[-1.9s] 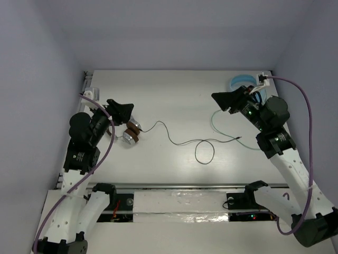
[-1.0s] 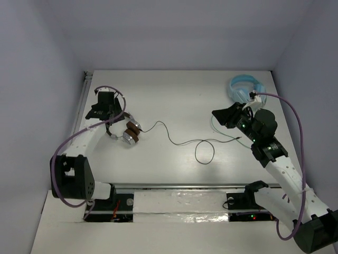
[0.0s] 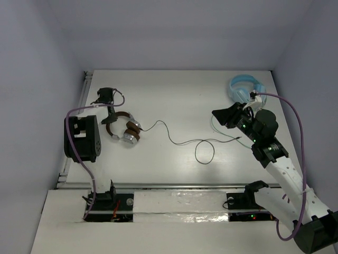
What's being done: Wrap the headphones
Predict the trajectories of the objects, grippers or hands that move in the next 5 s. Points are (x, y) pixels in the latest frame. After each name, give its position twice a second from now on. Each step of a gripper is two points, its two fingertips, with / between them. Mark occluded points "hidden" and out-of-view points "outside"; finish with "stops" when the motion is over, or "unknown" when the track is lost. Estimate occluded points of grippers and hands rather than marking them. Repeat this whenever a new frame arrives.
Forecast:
brown and silver wired headphones: (127, 129) (129, 127) (137, 117) (148, 106) (152, 100) (150, 85) (149, 90) (148, 95) (149, 95) (149, 95) (148, 90)
robot's left gripper: (107, 123)/(112, 122) (107, 128)/(115, 126) (113, 125)/(115, 125) (127, 105)/(128, 105) (134, 94)/(136, 94) (136, 78)/(137, 78) (132, 88)/(134, 87) (130, 90)/(131, 89) (129, 90)/(130, 90) (131, 90)/(132, 90) (133, 87)/(133, 86)
robot's right gripper: (212, 111)/(215, 111) (212, 112)/(215, 111) (212, 112)/(212, 112) (194, 121)/(202, 118) (182, 125)/(191, 120) (185, 126)/(190, 124) (199, 110)/(199, 110) (191, 117)/(203, 116) (189, 121)/(196, 112) (180, 113)/(184, 109) (177, 115)/(177, 115)

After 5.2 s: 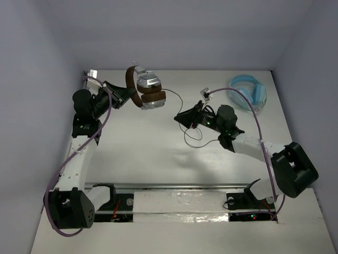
brown and silver wired headphones: (147, 88) (136, 90) (131, 97) (154, 124) (159, 130) (164, 134) (160, 122) (158, 105) (149, 90) (149, 92) (163, 120)
robot's left gripper: (134, 90)/(135, 89) (127, 86)/(128, 85) (104, 107)/(105, 105) (129, 123)/(131, 122) (152, 128)/(153, 128) (161, 118)/(161, 118) (157, 103)/(157, 103) (154, 97)/(154, 97) (136, 92)/(137, 91) (127, 96)/(128, 94) (137, 121)/(140, 120)
robot's right gripper: (174, 117)/(177, 115) (167, 123)/(167, 123) (177, 130)/(177, 130) (188, 98)/(188, 98) (181, 83)/(181, 83) (179, 102)/(179, 102) (169, 113)/(169, 113) (159, 125)/(162, 123) (157, 139)/(160, 137) (156, 157)/(156, 157) (162, 158)/(162, 158)

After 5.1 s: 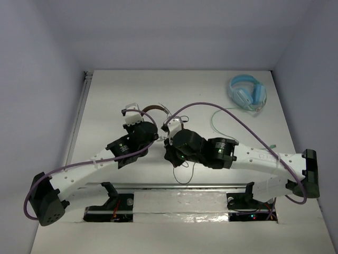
brown and silver wired headphones: (165, 125) (171, 142) (174, 147) (175, 141) (176, 130) (175, 118) (171, 104) (161, 96) (159, 112) (168, 136) (171, 143)
robot's left gripper: (139, 124)/(141, 123) (148, 135)/(150, 135) (149, 130)/(152, 130) (154, 125)/(156, 126) (159, 113)/(161, 114) (160, 103)/(161, 103) (154, 93)/(155, 92) (128, 90)/(130, 89) (138, 111)/(140, 110) (143, 128)/(146, 128) (145, 132)/(147, 132)
robot's right gripper: (165, 156)/(165, 156) (179, 142)/(179, 142) (198, 127)/(198, 127) (194, 124)/(195, 124) (180, 129)/(182, 128) (168, 133)/(170, 132) (165, 145)/(165, 145) (160, 167)/(160, 167) (159, 167)/(159, 167) (176, 151)/(176, 151) (190, 135)/(190, 135)

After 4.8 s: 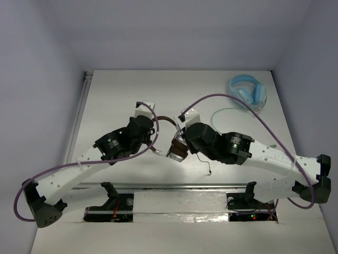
brown and silver wired headphones: (171, 142) (172, 145) (177, 145) (178, 144) (178, 139) (180, 132) (181, 123) (174, 107) (160, 101) (173, 130) (178, 138)
robot's left gripper: (146, 129)/(148, 130) (149, 132)/(151, 133) (154, 126)/(156, 127) (160, 123)/(162, 124) (161, 118)/(163, 119) (163, 110)/(165, 111) (165, 104)/(166, 104) (151, 102)/(153, 101) (134, 103)/(136, 102) (149, 127)/(151, 127) (154, 136)/(156, 135)
robot's right gripper: (187, 138)/(187, 138) (195, 131)/(195, 131) (197, 128)/(197, 128) (190, 131)/(192, 130) (184, 132)/(186, 132) (183, 135)/(186, 135) (183, 136)/(183, 136) (172, 153)/(172, 153) (159, 160)/(159, 160) (160, 156)/(160, 156) (169, 134)/(169, 134)

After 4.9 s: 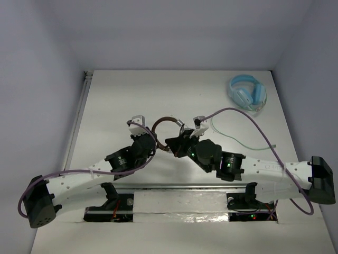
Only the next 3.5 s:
brown and silver wired headphones: (177, 137) (182, 141) (187, 149) (187, 151) (185, 142) (183, 122) (179, 115) (179, 114)
robot's left gripper: (153, 134)/(155, 134) (159, 140)/(161, 140) (162, 144)/(164, 144) (162, 148)/(164, 147) (159, 138)/(162, 138) (158, 117)/(160, 116) (157, 113)/(160, 113) (147, 107)/(162, 102)
robot's right gripper: (166, 138)/(166, 138) (177, 123)/(178, 124) (180, 116)/(184, 119) (184, 111)/(189, 115) (217, 115)/(217, 115) (222, 128)/(222, 128) (219, 130)/(219, 130) (220, 123)/(231, 126)

